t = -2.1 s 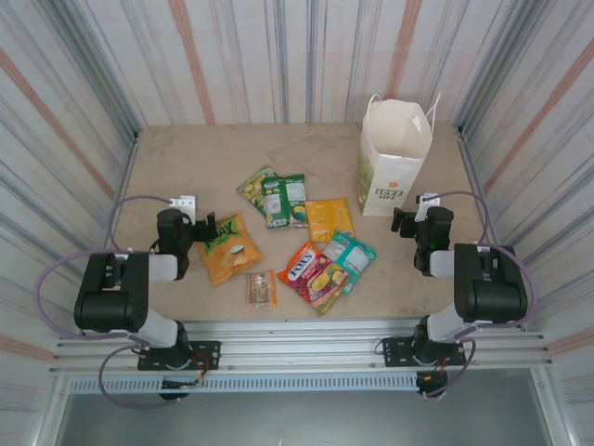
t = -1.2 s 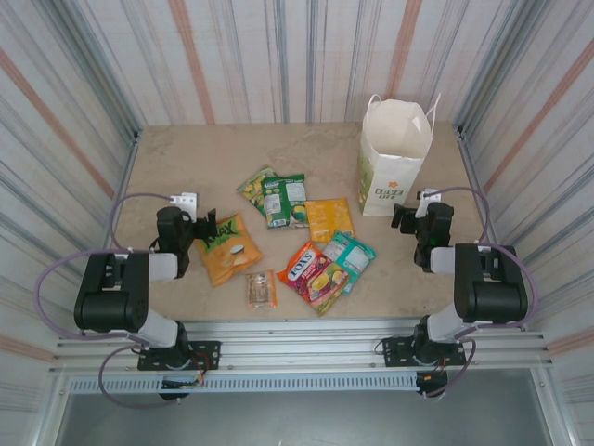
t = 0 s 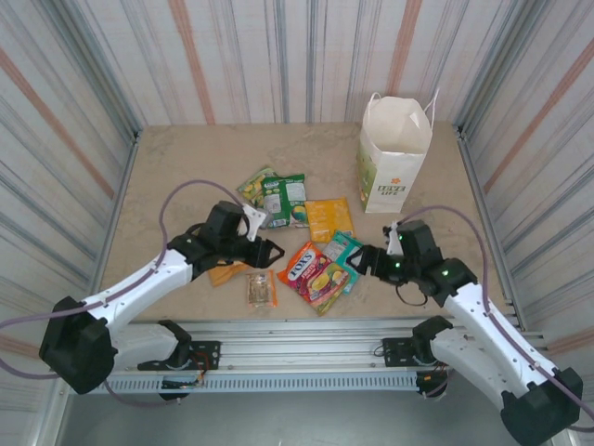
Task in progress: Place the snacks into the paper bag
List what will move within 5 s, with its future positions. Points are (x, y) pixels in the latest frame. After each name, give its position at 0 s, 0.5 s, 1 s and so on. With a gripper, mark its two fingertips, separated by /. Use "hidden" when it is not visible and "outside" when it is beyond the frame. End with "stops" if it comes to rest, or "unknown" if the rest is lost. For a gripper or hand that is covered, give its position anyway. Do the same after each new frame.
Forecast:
red Fox's candy packet: (314, 277) (314, 277) (314, 277) (311, 272) (311, 269) (334, 212) (381, 112) (398, 105) hidden hidden hidden
robot's left gripper: (269, 248)/(283, 253) (283, 272)/(293, 275) (292, 272)/(301, 274) (293, 271)/(301, 273) (292, 266)/(303, 269) (282, 206)/(300, 208) (290, 165)/(308, 170) (291, 157)/(309, 162) (291, 160)/(308, 163) (291, 173)/(306, 175) (308, 215)/(321, 217)
robot's right gripper: (348, 261)/(371, 269) (330, 288)/(347, 297) (323, 287)/(339, 296) (315, 275)/(326, 280) (320, 272)/(322, 274) (340, 218)/(343, 218) (380, 116)/(384, 117) (402, 111)/(406, 111) (391, 127)/(398, 128) (390, 124)/(408, 124) (386, 182)/(402, 186)

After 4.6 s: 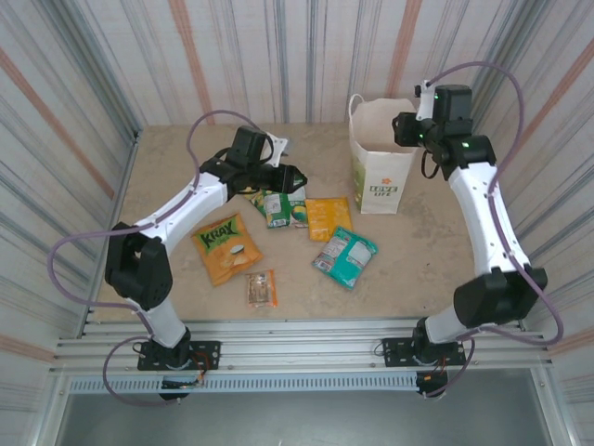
teal snack packet: (345, 257) (345, 257) (345, 257) (345, 257) (344, 256) (350, 251) (372, 210) (398, 146) (410, 112) (408, 130) (403, 150)
robot's left gripper: (291, 179)/(306, 182) (313, 220)/(325, 222) (320, 247)/(328, 247) (321, 252)/(328, 253) (321, 253)/(328, 253) (320, 252)/(328, 252) (317, 225)/(328, 225) (314, 166)/(326, 168) (305, 161)/(317, 162) (303, 166)/(315, 167) (302, 167)/(314, 168)
robot's right gripper: (394, 123)/(412, 124) (381, 204)/(397, 209) (364, 255)/(377, 266) (358, 259)/(370, 270) (346, 252)/(356, 261) (348, 250)/(351, 252) (374, 224)/(375, 224) (404, 141)/(406, 142) (407, 105)/(410, 106) (406, 128)/(409, 128) (396, 137)/(404, 136)

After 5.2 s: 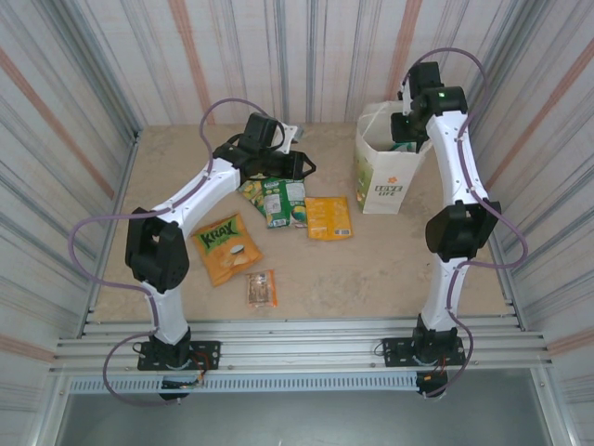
yellow snack packet: (329, 219) (329, 219) (329, 219) (329, 219) (329, 217) (329, 203) (331, 180) (340, 167) (377, 123) (402, 107) (398, 134)
robot's left gripper: (302, 168)/(314, 169) (299, 189)/(310, 189) (300, 213)/(310, 209) (307, 226)/(318, 222) (316, 223)/(317, 222) (315, 206)/(316, 206) (310, 183)/(312, 184) (317, 175)/(318, 176) (303, 166)/(315, 172) (296, 168)/(309, 172) (292, 168)/(305, 173)
robot's right gripper: (396, 137)/(408, 136) (394, 134)/(409, 134) (377, 187)/(391, 188) (373, 194)/(387, 197) (375, 193)/(389, 195) (373, 187)/(384, 186) (359, 178)/(368, 176) (355, 174)/(356, 173) (392, 134)/(393, 134) (416, 113)/(417, 114) (405, 129)/(408, 129)

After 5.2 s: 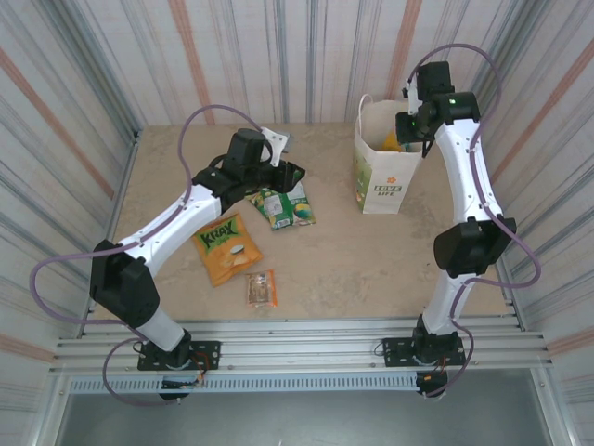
orange Krax snack bag: (226, 248) (226, 248) (226, 248) (226, 248) (226, 248) (230, 247) (238, 244) (244, 242) (247, 242) (247, 241) (248, 232)
robot's left gripper: (290, 169)/(303, 173) (282, 180)/(296, 183) (254, 214)/(271, 213) (212, 242)/(233, 232) (185, 268)/(207, 250) (199, 269)/(218, 254) (220, 250)/(239, 238) (214, 239)/(230, 227) (222, 235)/(237, 223) (234, 232)/(241, 226) (234, 216)/(235, 215)
robot's right gripper: (401, 134)/(413, 133) (388, 140)/(402, 138) (330, 186)/(343, 182) (275, 218)/(287, 211) (263, 230)/(275, 222) (264, 240)/(276, 233) (259, 242)/(271, 235) (254, 239)/(263, 235) (264, 250)/(268, 248) (265, 250)/(268, 249) (271, 234)/(281, 231)

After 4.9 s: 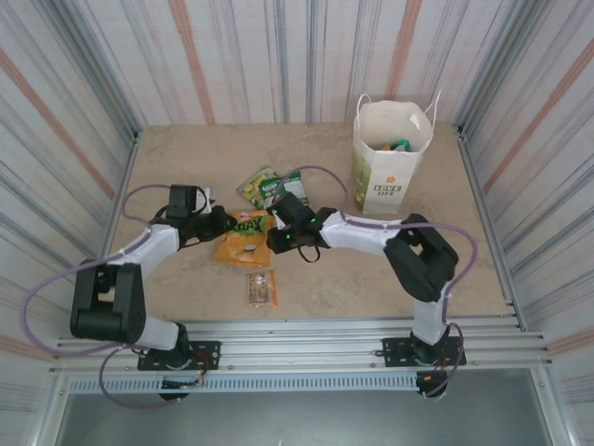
orange Krax snack bag: (246, 238) (257, 208) (283, 187) (295, 183) (319, 164) (379, 99) (404, 101) (406, 123) (398, 129) (394, 131) (388, 134)
robot's left gripper: (234, 223)/(236, 222) (247, 195)/(247, 195) (269, 173)/(269, 173) (288, 164)/(288, 164) (280, 166)/(289, 165) (272, 174)/(287, 173) (270, 184)/(287, 185) (270, 189)/(287, 190) (269, 190)/(287, 192) stops
robot's right gripper: (269, 244)/(279, 241) (285, 214)/(300, 207) (309, 203)/(325, 191) (308, 199)/(316, 187) (326, 185)/(326, 185) (393, 107)/(393, 107) (404, 116)/(404, 116) (411, 127)/(411, 127) (390, 132)/(402, 131) (389, 125)/(410, 124) (378, 126)/(395, 126)

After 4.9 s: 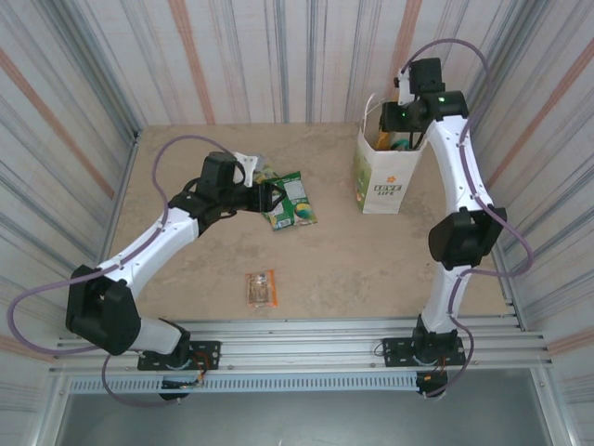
orange Krax snack bag: (390, 133) (383, 140) (390, 141) (390, 141) (382, 138) (380, 138) (378, 142) (377, 140) stops
robot's left gripper: (267, 193)/(285, 194) (264, 198)/(282, 200) (260, 200)/(278, 202) (259, 202)/(278, 204) (259, 202)/(277, 204) (259, 202)/(277, 205) (258, 204)/(276, 206) (257, 210)/(276, 212) (246, 235)/(264, 234) (252, 222)/(268, 218) (263, 200)/(278, 196)
robot's right gripper: (382, 122)/(402, 121) (373, 132)/(377, 131) (403, 115)/(403, 115) (389, 139)/(401, 136) (379, 127)/(396, 124) (386, 120)/(401, 119) (375, 134)/(387, 133) (376, 118)/(391, 116) (360, 162)/(377, 157) (314, 228)/(326, 222) (299, 230)/(311, 224)

